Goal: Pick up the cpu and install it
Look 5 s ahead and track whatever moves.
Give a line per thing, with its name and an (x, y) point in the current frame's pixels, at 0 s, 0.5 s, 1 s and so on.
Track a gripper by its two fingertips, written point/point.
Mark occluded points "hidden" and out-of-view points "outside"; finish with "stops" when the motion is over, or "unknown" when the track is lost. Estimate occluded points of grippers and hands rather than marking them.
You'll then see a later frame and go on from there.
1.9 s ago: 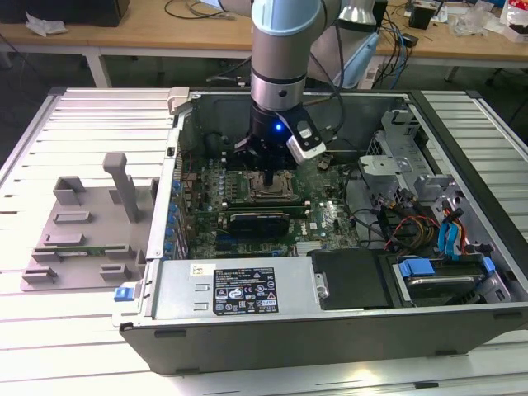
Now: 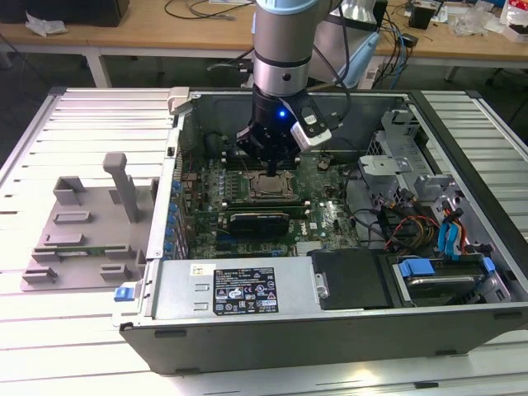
gripper: (271, 174)/(270, 174) (271, 174)/(270, 174) (271, 168)/(271, 168) (266, 168)/(266, 168) (254, 168)/(253, 168) (244, 169)/(244, 169) (241, 166)/(241, 166) (236, 165)/(236, 165) (234, 163)/(233, 163) (232, 162)/(232, 162) (230, 158)/(229, 158)

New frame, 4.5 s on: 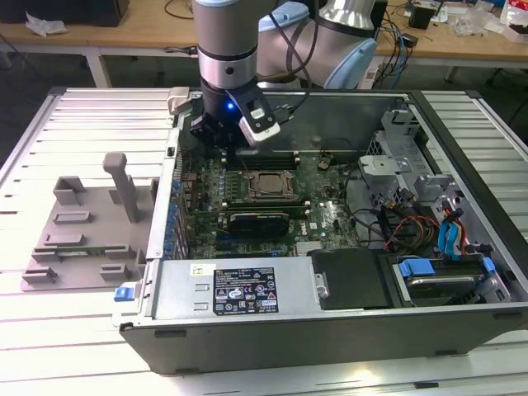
metal CPU socket lever: (245, 164) (245, 164) (245, 164) (247, 164) (250, 162) (257, 162) (265, 163) stops
gripper: (232, 162)/(232, 162) (230, 158)/(229, 158) (229, 155)/(228, 155) (229, 153)/(228, 153) (241, 153)/(241, 153) (251, 153)/(251, 153) (256, 154)/(255, 154) (258, 157)/(258, 157) (261, 160)/(261, 160) (262, 159)/(261, 159) (265, 160)/(265, 160)

